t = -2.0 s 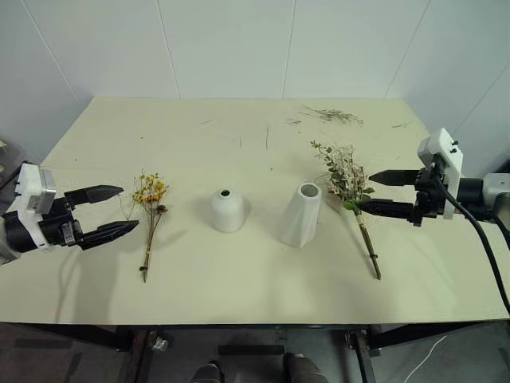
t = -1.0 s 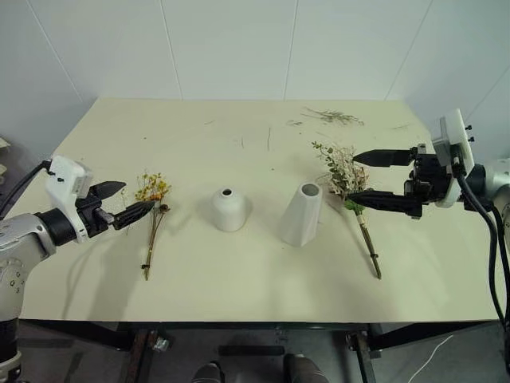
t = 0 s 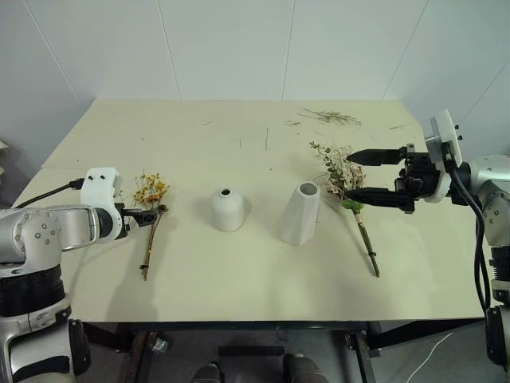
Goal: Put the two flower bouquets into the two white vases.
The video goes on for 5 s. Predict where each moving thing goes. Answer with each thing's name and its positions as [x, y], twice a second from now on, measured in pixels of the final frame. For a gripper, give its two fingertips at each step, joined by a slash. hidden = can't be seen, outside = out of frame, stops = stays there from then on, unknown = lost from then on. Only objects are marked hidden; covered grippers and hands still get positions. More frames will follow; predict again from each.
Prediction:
yellow dried flower bouquet: [150, 215] [150, 215] [150, 215] [148, 196] [147, 174] [164, 61] [198, 34] [208, 54] [229, 73] [233, 78] [240, 86]
left gripper: [143, 211]/[156, 218] [149, 227]/[164, 235] [149, 237]/[161, 246] [146, 224]/[153, 229] [146, 207]/[147, 211] [161, 123]/[164, 125] [201, 104]/[203, 107] [214, 125]/[217, 128] [229, 146]/[230, 149] [231, 148]/[233, 152] [233, 153]/[235, 156]
right gripper: [346, 158]/[344, 194] [344, 164]/[341, 198] [344, 164]/[340, 199] [345, 164]/[339, 198] [347, 162]/[341, 196] [352, 160]/[343, 195] [363, 159]/[351, 195] [367, 163]/[352, 199] [366, 167]/[353, 205] [353, 149]/[343, 191] [351, 155]/[340, 194]

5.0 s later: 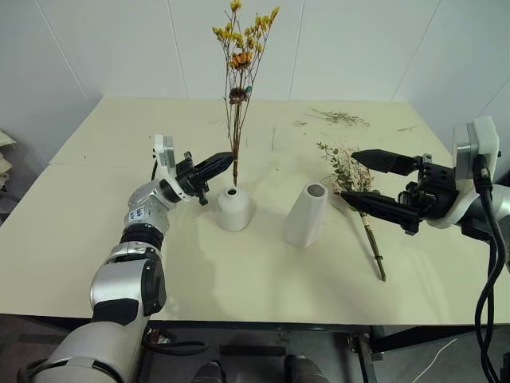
yellow dried flower bouquet: [240, 86] [239, 95] [241, 106] [246, 124] [250, 144] stops
white and green flower bouquet: [351, 194] [351, 194] [351, 194] [351, 194] [351, 194] [351, 194] [351, 194] [351, 194] [351, 194] [349, 195] [365, 104]
left gripper: [233, 153]/[235, 156] [230, 161]/[232, 164] [231, 169]/[232, 172] [230, 176]/[232, 182] [228, 180]/[231, 191] [211, 180]/[216, 203] [193, 167]/[199, 199] [194, 183]/[191, 222] [200, 190]/[200, 231] [197, 179]/[206, 213] [202, 182]/[210, 215]
right gripper: [351, 155]/[340, 194] [351, 157]/[340, 196] [350, 159]/[338, 197] [349, 159]/[337, 197] [349, 159]/[337, 197] [353, 167]/[339, 202] [369, 198]/[347, 219] [368, 207]/[351, 231] [367, 215]/[349, 234] [364, 223]/[358, 227] [361, 157]/[354, 161]

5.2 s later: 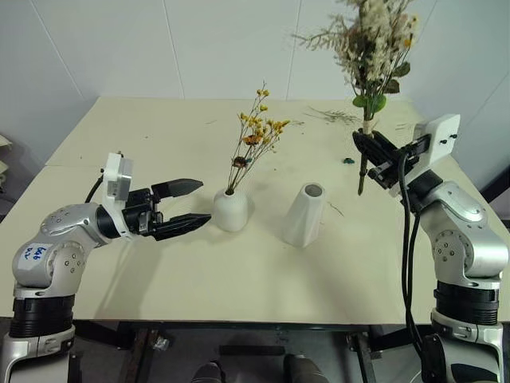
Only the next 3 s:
white and green flower bouquet: [371, 67] [345, 52] [325, 61] [303, 94] [292, 118] [301, 125] [308, 132]
left gripper: [204, 184]/[212, 216] [200, 185]/[208, 217] [197, 188]/[205, 220] [197, 188]/[205, 220] [197, 187]/[205, 219] [182, 181]/[191, 213] [159, 174]/[171, 204]
right gripper: [359, 131]/[353, 134] [326, 117]/[319, 122] [309, 123]/[302, 128] [310, 140]/[294, 149] [321, 154]/[298, 174] [352, 171]/[334, 204] [381, 189]/[370, 226]

